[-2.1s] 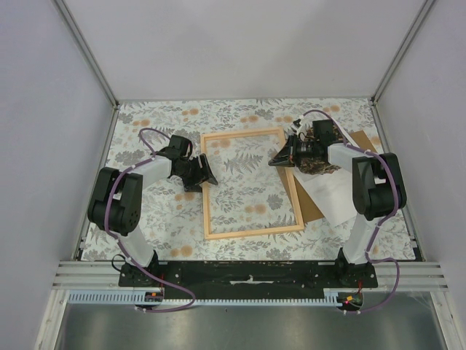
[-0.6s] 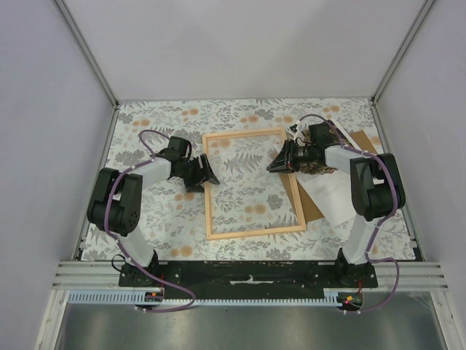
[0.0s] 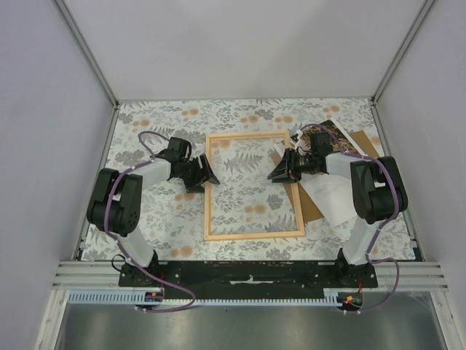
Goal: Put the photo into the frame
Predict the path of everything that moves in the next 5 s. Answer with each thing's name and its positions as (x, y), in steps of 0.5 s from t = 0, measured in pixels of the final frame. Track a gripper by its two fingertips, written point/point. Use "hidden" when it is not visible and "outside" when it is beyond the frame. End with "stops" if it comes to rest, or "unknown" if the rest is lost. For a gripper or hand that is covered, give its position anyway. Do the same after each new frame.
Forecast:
robot's right gripper: (268, 178)/(272, 181) (268, 178)/(271, 181) (266, 180)/(273, 185) (267, 179)/(278, 186) (269, 179)/(281, 185) (272, 179)/(287, 185) (280, 178)/(295, 184) (288, 177)/(303, 182) (291, 179)/(304, 182) (291, 185)/(302, 187) (292, 184)/(295, 185)

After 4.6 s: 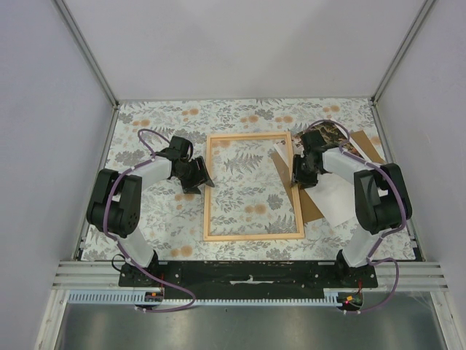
light wooden picture frame: (251, 186) (247, 184) (240, 182) (235, 182) stops
robot's left gripper: (200, 192)/(213, 186) (199, 192)/(212, 186) (195, 192)/(208, 186) (187, 192)/(201, 187) (192, 180)/(206, 175) (275, 193)/(289, 189) (311, 217)/(323, 211) (327, 221)/(339, 216) (330, 224)/(340, 219) (335, 222)/(337, 221) (336, 223)/(336, 223)
robot's right gripper: (291, 186)/(300, 187) (290, 184)/(293, 185) (282, 181)/(285, 181) (274, 180)/(278, 180) (274, 172)/(291, 173) (322, 156)/(344, 165) (327, 162)/(349, 171) stops

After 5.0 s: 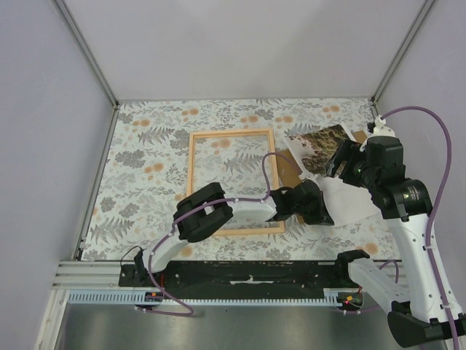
landscape photo with white back: (334, 174) (298, 167) (267, 176) (266, 179) (266, 179) (266, 179) (268, 178) (272, 175) (276, 172) (278, 168) (277, 167)
robot's left gripper: (333, 224)/(333, 224) (287, 217)/(287, 217) (242, 227)/(247, 227) (222, 196)/(233, 195) (220, 199)/(230, 197) (228, 199)/(237, 196) (234, 194)/(241, 191) (241, 184)/(243, 182) (244, 179)/(244, 179) (245, 164)/(245, 164) (247, 165)/(247, 165)
robot's right gripper: (326, 164)/(349, 171) (324, 165)/(347, 173) (307, 178)/(327, 184) (300, 180)/(322, 186) (290, 160)/(310, 165) (286, 158)/(305, 163) (286, 157)/(303, 163) (284, 156)/(301, 162) (284, 154)/(301, 160) (264, 160)/(288, 157) (244, 201)/(268, 189)

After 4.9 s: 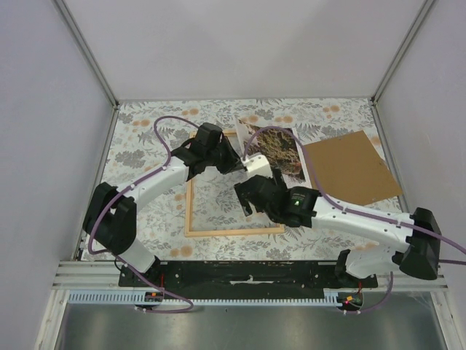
landscape photo with white back: (277, 167) (277, 167) (277, 166) (253, 157) (240, 169) (240, 194) (239, 204) (241, 205) (244, 205) (244, 194) (251, 160)
robot's left gripper: (247, 165)/(247, 165) (247, 165)/(247, 165) (248, 165)/(250, 163) (222, 110)/(243, 104) (215, 92)/(234, 120) (234, 138)/(235, 170) (249, 165)/(245, 195) (252, 175)/(248, 201) (254, 189)/(252, 198) (257, 178)/(257, 178) (267, 133)/(267, 133)
robot's right gripper: (246, 199)/(271, 187) (254, 196)/(269, 188) (263, 191)/(263, 191) (279, 163)/(279, 163) (283, 184)/(283, 184) (286, 193)/(286, 193) (283, 199)/(283, 199) (285, 202)/(285, 202) (290, 201)/(290, 201) (300, 170)/(331, 149) (325, 135)/(360, 135)

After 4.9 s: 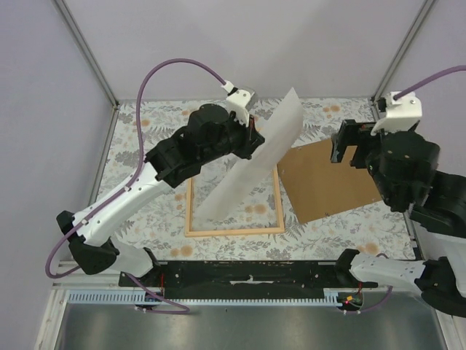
landscape photo with white back: (253, 158) (245, 165) (235, 181) (231, 186) (231, 178) stops
robot's left gripper: (264, 139)/(264, 139) (259, 115)/(259, 115) (191, 176)/(191, 176) (200, 158)/(200, 158) (201, 155)/(201, 155) (201, 158)/(201, 158) (202, 157)/(202, 157) (203, 154)/(203, 154) (205, 155)/(205, 155) (203, 156)/(210, 153) (186, 150)/(199, 144)
robot's right gripper: (332, 133)/(370, 131) (324, 129)/(353, 136) (311, 136)/(338, 141) (307, 137)/(334, 142) (306, 137)/(333, 142) (304, 137)/(330, 141) (303, 138)/(329, 141) (301, 138)/(327, 142) (300, 138)/(326, 142) (300, 138)/(325, 141) (297, 140)/(322, 143)

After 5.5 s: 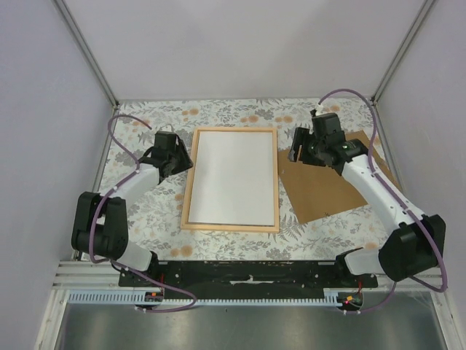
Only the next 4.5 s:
light wooden picture frame: (232, 179) (232, 179) (232, 179) (225, 179) stops
landscape photo with white back: (233, 177) (233, 177) (233, 177) (226, 177) stops
robot's left gripper: (182, 166)/(191, 163) (180, 173)/(185, 171) (179, 177)/(180, 176) (178, 179)/(178, 179) (166, 176)/(169, 175) (208, 163)/(213, 161) (247, 182)/(253, 182) (249, 180)/(254, 180) (248, 178)/(253, 178) (230, 165)/(236, 164)
robot's right gripper: (288, 157)/(306, 160) (276, 171)/(285, 172) (271, 174)/(280, 175) (261, 172)/(270, 172) (258, 169)/(272, 170) (309, 179)/(322, 184) (330, 208)/(338, 214) (325, 214)/(331, 218) (302, 175)/(309, 178) (284, 166)/(289, 168)

